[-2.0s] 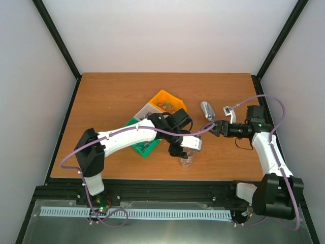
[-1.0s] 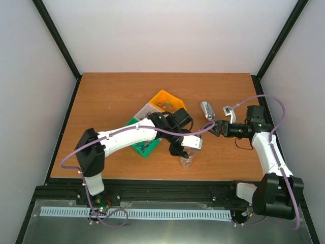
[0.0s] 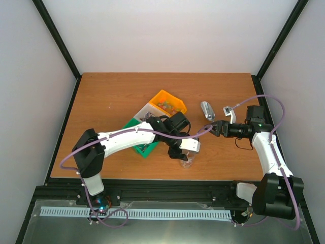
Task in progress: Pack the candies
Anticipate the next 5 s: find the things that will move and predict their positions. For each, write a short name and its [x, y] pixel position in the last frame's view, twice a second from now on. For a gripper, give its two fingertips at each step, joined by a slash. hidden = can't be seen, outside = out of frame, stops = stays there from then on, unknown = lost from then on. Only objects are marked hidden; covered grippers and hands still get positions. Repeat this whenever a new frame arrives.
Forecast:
clear plastic jar: [187, 157] [176, 151] [175, 150] [175, 150] [174, 149] [174, 149] [173, 149] [173, 149] [173, 148] [172, 148] [171, 151]
clear round lid: [188, 154] [176, 145] [175, 145] [175, 146] [174, 144] [174, 144] [174, 144] [173, 144] [173, 144] [172, 144] [171, 146]
robot's left gripper: [189, 147]/[186, 160] [177, 140]/[176, 152] [175, 138]/[173, 151] [176, 138]/[174, 151] [173, 136]/[171, 155] [165, 118]/[169, 135] [159, 104]/[168, 119] [160, 126]/[164, 142] [169, 139]/[169, 155] [171, 136]/[172, 153] [172, 142]/[171, 155]
robot's right gripper: [205, 127]/[213, 128] [205, 127]/[212, 127] [197, 129]/[205, 123] [202, 107]/[215, 95] [188, 132]/[197, 120] [183, 144]/[189, 129] [178, 157]/[182, 141] [172, 157]/[176, 142] [169, 155]/[172, 143] [168, 155]/[171, 143] [168, 158]/[170, 147]

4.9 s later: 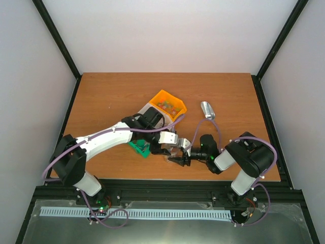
robot's left gripper: [173, 142]/[171, 155] [171, 137]/[169, 156] [171, 132]/[174, 150] [173, 136]/[175, 149] [173, 146]/[169, 159] [170, 136]/[172, 153] [172, 133]/[176, 145] [173, 146]/[170, 159] [171, 129]/[174, 147] [170, 129]/[174, 144] [171, 140]/[170, 153]
robot's right gripper: [168, 159]/[170, 147] [168, 157]/[170, 146] [169, 148]/[174, 137] [168, 151]/[173, 140] [167, 161]/[168, 149] [168, 151]/[172, 140] [168, 149]/[173, 139] [167, 162]/[169, 150] [165, 149]/[169, 138] [165, 146]/[171, 135] [165, 155]/[168, 144]

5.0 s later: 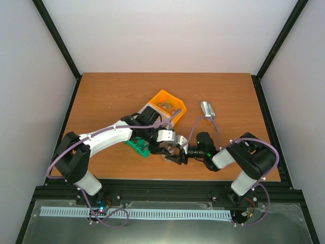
clear plastic jar: [169, 151] [170, 147] [170, 144] [168, 148] [167, 150] [169, 140] [164, 148] [165, 143] [165, 138] stops
clear round lid: [169, 145] [170, 141] [170, 137] [169, 141] [167, 145] [170, 134] [164, 142] [165, 136] [166, 131] stops
robot's left gripper: [171, 141]/[169, 154] [171, 137]/[170, 153] [172, 131]/[174, 144] [172, 135]/[172, 147] [171, 140]/[168, 156] [172, 129]/[174, 143] [170, 140]/[167, 152] [169, 131]/[170, 147] [170, 127]/[172, 139] [170, 135]/[167, 149] [166, 128]/[169, 145]
robot's right gripper: [165, 157]/[167, 145] [165, 155]/[168, 144] [165, 148]/[170, 137] [165, 152]/[168, 141] [164, 156]/[165, 145] [164, 146]/[169, 135] [162, 154]/[162, 143] [161, 148]/[163, 137] [161, 144]/[165, 133] [161, 152]/[160, 140] [160, 142]/[163, 132]

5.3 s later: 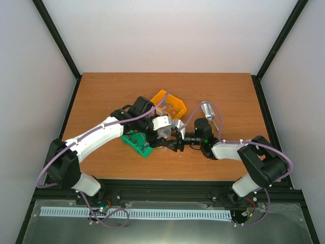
clear plastic jar: [164, 139] [164, 138] [164, 138] [164, 140] [163, 143] [163, 138] [163, 136] [162, 140] [162, 134] stops
clear round lid: [165, 132] [165, 132] [165, 131] [164, 133] [164, 135] [164, 130] [164, 128] [163, 132] [163, 126] stops
robot's left gripper: [166, 128]/[169, 144] [167, 128]/[165, 145] [166, 128]/[169, 143] [167, 124]/[171, 136] [170, 132]/[168, 144] [169, 125]/[169, 141] [169, 123]/[171, 135] [171, 130]/[167, 143] [171, 122]/[172, 137] [169, 117]/[173, 128] [169, 123]/[171, 135]
robot's right gripper: [161, 143]/[163, 133] [162, 148]/[163, 138] [162, 144]/[164, 134] [162, 142]/[165, 132] [162, 149]/[161, 138] [161, 143]/[162, 132] [161, 140]/[163, 130] [162, 146]/[160, 135] [160, 139]/[161, 128] [161, 134]/[164, 124] [161, 139]/[162, 129]

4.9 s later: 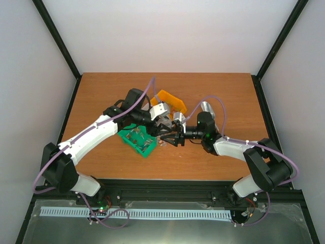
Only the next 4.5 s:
clear plastic jar: [163, 132] [163, 134] [163, 131] [164, 132] [171, 133] [178, 134] stops
clear round lid: [164, 124] [164, 126] [164, 123] [164, 123] [172, 125] [179, 128] [180, 129] [180, 130] stops
robot's left gripper: [169, 121]/[172, 132] [169, 125]/[168, 137] [169, 119]/[172, 131] [170, 121]/[172, 132] [171, 119]/[172, 134] [165, 110]/[172, 127] [163, 109]/[171, 125] [163, 109]/[171, 125] [161, 111]/[169, 127] [158, 116]/[166, 131]
robot's right gripper: [161, 137]/[163, 127] [162, 141]/[160, 130] [160, 136]/[162, 125] [161, 137]/[163, 127] [167, 137]/[168, 126] [175, 138]/[180, 129] [175, 139]/[182, 130] [173, 141]/[183, 129] [173, 141]/[183, 129] [175, 142]/[185, 129]

